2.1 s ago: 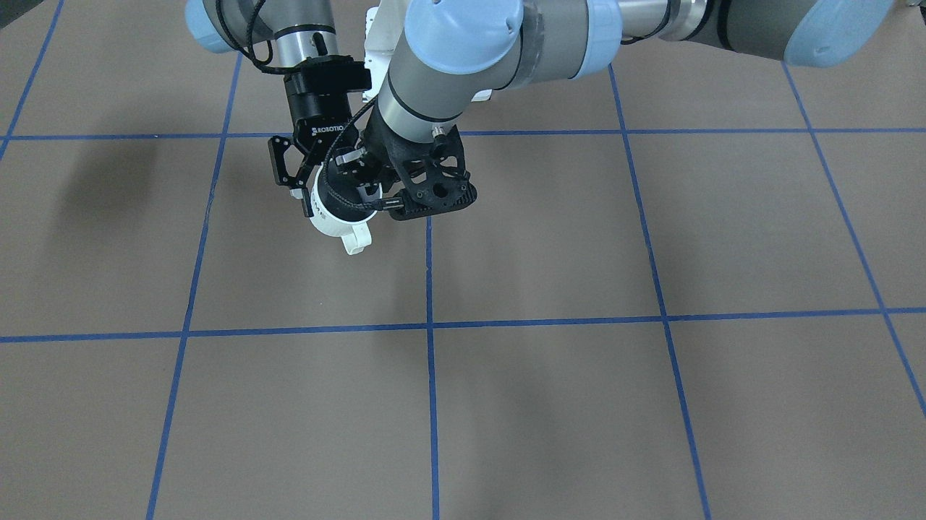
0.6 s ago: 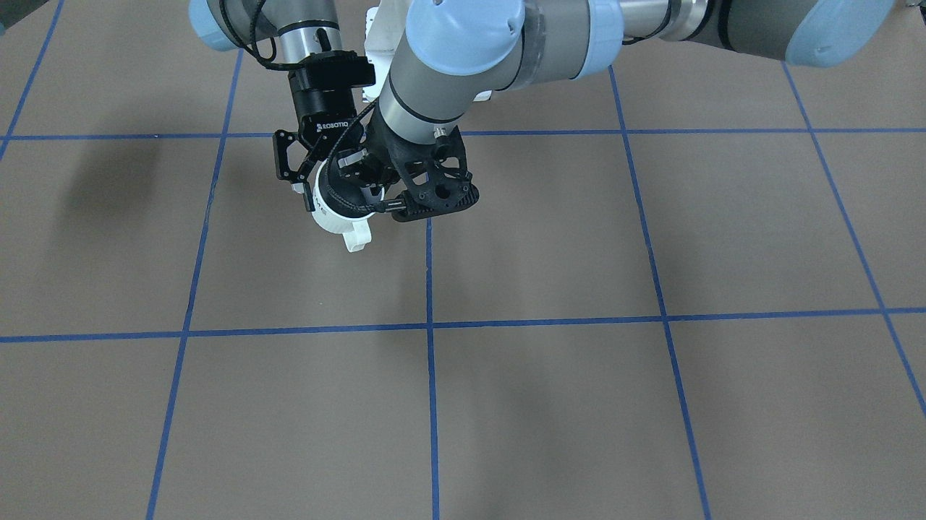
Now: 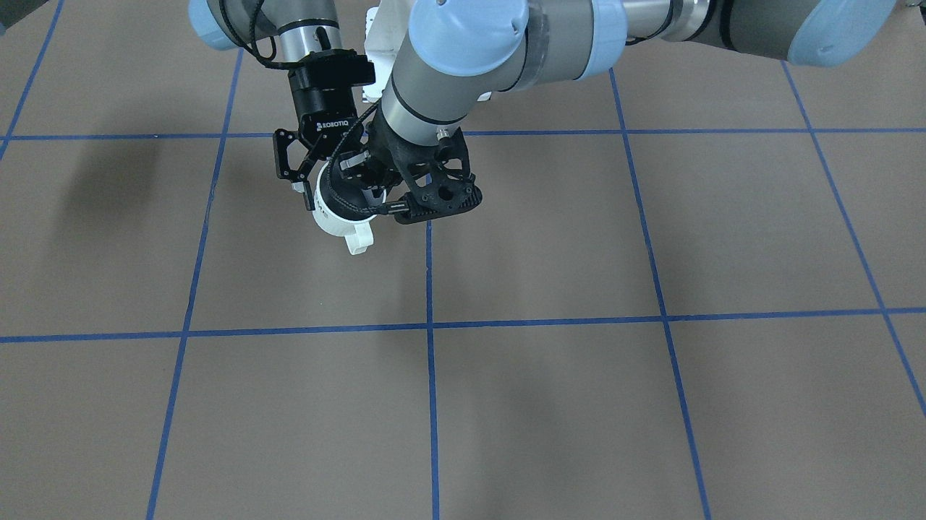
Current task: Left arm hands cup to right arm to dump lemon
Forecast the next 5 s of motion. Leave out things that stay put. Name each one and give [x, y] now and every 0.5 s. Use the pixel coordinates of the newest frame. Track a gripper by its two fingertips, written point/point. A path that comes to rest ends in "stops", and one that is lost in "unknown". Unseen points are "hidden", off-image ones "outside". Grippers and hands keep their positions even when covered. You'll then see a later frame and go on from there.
white mug: [346, 208] [356, 224] [412, 244] [475, 265] [543, 283] [666, 262] [753, 241] [788, 220] [767, 218] [748, 217] [746, 217]
robot's left gripper: [375, 189]/[372, 190] [390, 207]/[387, 207] [417, 226]/[414, 226] [478, 252]/[475, 252] [590, 268]/[587, 268] [748, 268]/[745, 268] [798, 224]/[795, 224] [822, 213]/[820, 213] [803, 215]/[801, 215] [770, 211]/[768, 211] [767, 214]/[765, 214]
robot's right gripper: [377, 199]/[315, 210] [374, 199]/[313, 211] [369, 204]/[307, 215] [331, 234]/[264, 249] [252, 265]/[175, 284] [142, 268]/[56, 288] [52, 256]/outside outside outside stops

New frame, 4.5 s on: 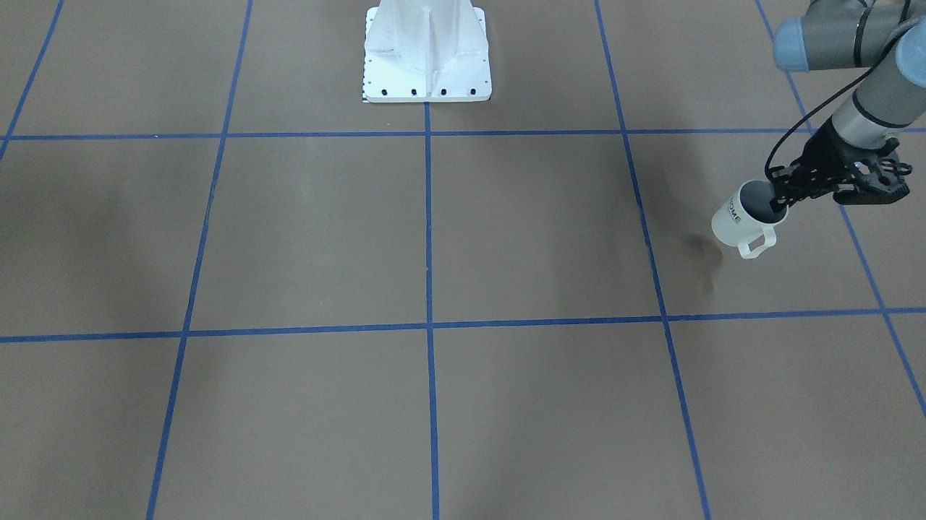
robot's left gripper: [770, 211]/[769, 211] [768, 214]/[766, 214] [768, 215]/[763, 215] [783, 210]/[750, 212] [804, 185]/[752, 185] [856, 178]/[799, 174] [919, 171]/[860, 166] outside/[884, 169] outside/[889, 176] outside outside

